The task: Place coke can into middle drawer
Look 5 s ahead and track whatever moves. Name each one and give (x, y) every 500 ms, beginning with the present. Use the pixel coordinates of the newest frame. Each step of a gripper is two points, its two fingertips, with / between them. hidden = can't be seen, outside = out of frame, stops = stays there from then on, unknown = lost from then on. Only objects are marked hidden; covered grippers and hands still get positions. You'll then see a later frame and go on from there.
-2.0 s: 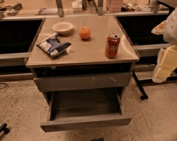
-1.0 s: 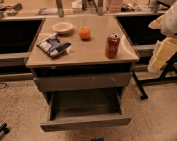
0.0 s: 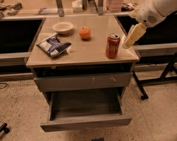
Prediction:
red coke can: (112, 46) (112, 46) (112, 46) (112, 46) (112, 46) (112, 46) (112, 47) (112, 47) (112, 48) (114, 57) (114, 63)
robot gripper: (125, 47)/(130, 15) (116, 45)/(122, 17) (112, 46)/(118, 20) (111, 50)/(117, 24) (110, 54)/(116, 28) (107, 52)/(110, 34) (107, 50)/(109, 38) (107, 50)/(109, 38) (107, 52)/(109, 39) (109, 61)/(109, 46) (110, 68)/(109, 52)

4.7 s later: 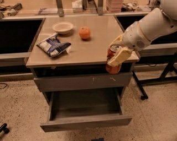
red coke can: (114, 59) (114, 65) (112, 81) (111, 91) (107, 96) (103, 98) (100, 100) (97, 101) (96, 103) (96, 104) (97, 106)
robot gripper: (110, 64)/(110, 48) (110, 70)/(109, 54) (108, 86)/(107, 71) (107, 96)/(105, 81) (104, 101)/(102, 87) (100, 103)/(99, 90) (97, 104)/(96, 92) (94, 106)/(93, 94) (94, 108)/(93, 96) (94, 109)/(93, 98) (94, 111)/(94, 99)

